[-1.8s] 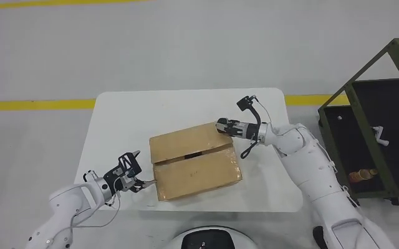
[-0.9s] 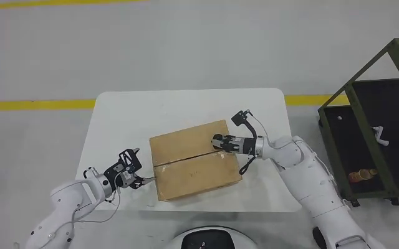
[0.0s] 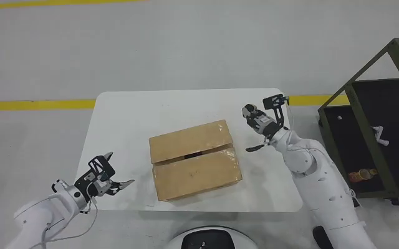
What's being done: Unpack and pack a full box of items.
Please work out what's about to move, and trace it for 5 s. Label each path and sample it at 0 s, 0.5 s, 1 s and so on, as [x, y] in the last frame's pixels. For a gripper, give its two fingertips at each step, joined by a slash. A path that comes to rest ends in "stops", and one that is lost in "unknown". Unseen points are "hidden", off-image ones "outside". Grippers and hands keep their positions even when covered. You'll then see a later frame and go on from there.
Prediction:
brown cardboard box: [195, 161] [195, 161] [195, 161] [198, 159] [205, 156] stops
clear packing tape strip: [153, 171] [153, 171] [153, 171] [156, 169] [162, 164] [163, 161] stops
robot's left gripper: [109, 152]/[134, 183] [126, 170]/[132, 178] [144, 174]/[144, 175] [155, 170]/[155, 171] [165, 163]/[165, 163] [159, 151]/[168, 166] [133, 140]/[156, 171] [115, 150]/[144, 173] [116, 150]/[143, 169] [116, 151]/[144, 169] [136, 159]/[160, 165]
robot's right gripper: [242, 109]/[242, 109] [247, 119]/[247, 118] [244, 127]/[245, 127] [242, 137]/[242, 137] [251, 143]/[251, 143] [243, 153]/[244, 153] [247, 151]/[247, 151] [259, 131]/[259, 131] [237, 111]/[237, 111] [211, 139]/[211, 139] [213, 141]/[213, 141]

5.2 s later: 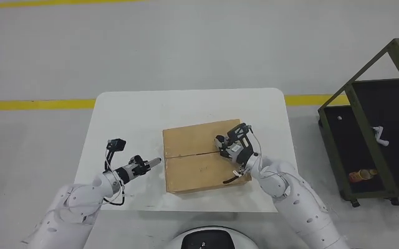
robot's left gripper: [140, 161]/[161, 160] [142, 167]/[159, 159] [151, 169]/[158, 149] [155, 166]/[151, 142] [157, 159]/[156, 142] [157, 150]/[157, 150] [154, 156]/[152, 145] [160, 169]/[156, 144] [164, 164]/[158, 142] [164, 150]/[164, 150] [157, 146]/[157, 145]

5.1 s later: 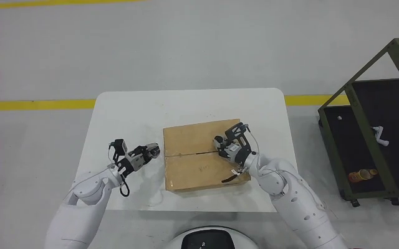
clear packing tape strip: [160, 153] [159, 151] [163, 148] [161, 149] [160, 150] [159, 151] [159, 151] [159, 151] [159, 152] [160, 149] [160, 144]
robot's left gripper: [158, 147]/[157, 144] [157, 146]/[156, 138] [167, 142]/[163, 132] [172, 144]/[165, 127] [144, 139]/[128, 116] [144, 164]/[135, 138] [155, 165]/[140, 136] [161, 159]/[151, 139] [162, 154]/[154, 138] [164, 152]/[152, 134] [164, 146]/[158, 137]
robot's right gripper: [212, 142]/[213, 142] [212, 142]/[212, 141] [212, 140]/[212, 140] [220, 128]/[220, 128] [218, 131]/[218, 131] stops

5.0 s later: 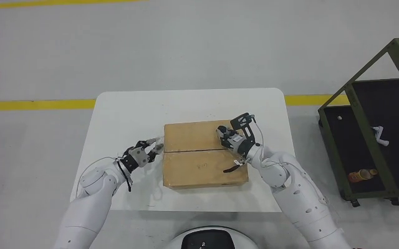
clear packing tape strip: [160, 144] [158, 145] [155, 143] [155, 137] [161, 137] [167, 136] [178, 142] [190, 149] [197, 153] stops
robot's left gripper: [164, 146]/[158, 137] [159, 140]/[158, 139] [150, 134]/[150, 134] [150, 129]/[148, 126] [160, 132]/[154, 119] [166, 130]/[159, 115] [185, 141]/[178, 119] [201, 145]/[198, 123] [206, 145]/[204, 124] [166, 138]/[165, 119] [145, 141]/[148, 126]
robot's right gripper: [215, 131]/[216, 131] [215, 131]/[215, 131] [215, 131]/[215, 131] [214, 132]/[214, 131] [214, 130]/[215, 130] [226, 122]/[226, 122] [245, 115]/[245, 115] [256, 116]/[256, 116] [261, 118]/[261, 118] [236, 119]/[246, 116] [227, 143]/[237, 132]

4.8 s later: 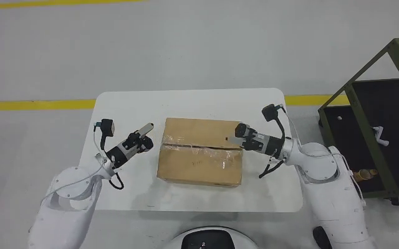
robot's right gripper: [227, 141]/[237, 131] [225, 147]/[233, 137] [229, 159]/[236, 154] [228, 162]/[236, 158] [228, 157]/[238, 157] [217, 160]/[225, 159] [206, 159]/[211, 159] [206, 157]/[207, 157] [213, 156]/[217, 155] [217, 152]/[222, 151] [205, 162]/[210, 159]

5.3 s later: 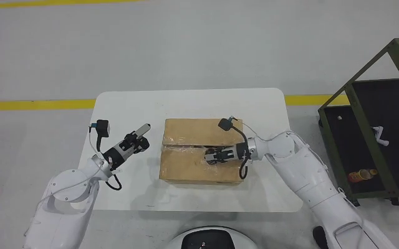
robot's left gripper: [145, 141]/[149, 126] [145, 141]/[149, 126] [146, 142]/[150, 127] [155, 142]/[160, 129] [155, 142]/[160, 129] [171, 139]/[179, 131] [187, 144]/[187, 144] [188, 146]/[188, 146] stops
robot's right gripper: [203, 160]/[205, 159] [216, 154]/[216, 154] [220, 154]/[220, 154] [220, 152]/[220, 152] [220, 153]/[220, 153] [221, 153]/[221, 153] [220, 153]/[220, 153] [220, 153]/[220, 153] [218, 153]/[223, 151] [226, 157]/[232, 155] [229, 159]/[234, 157]

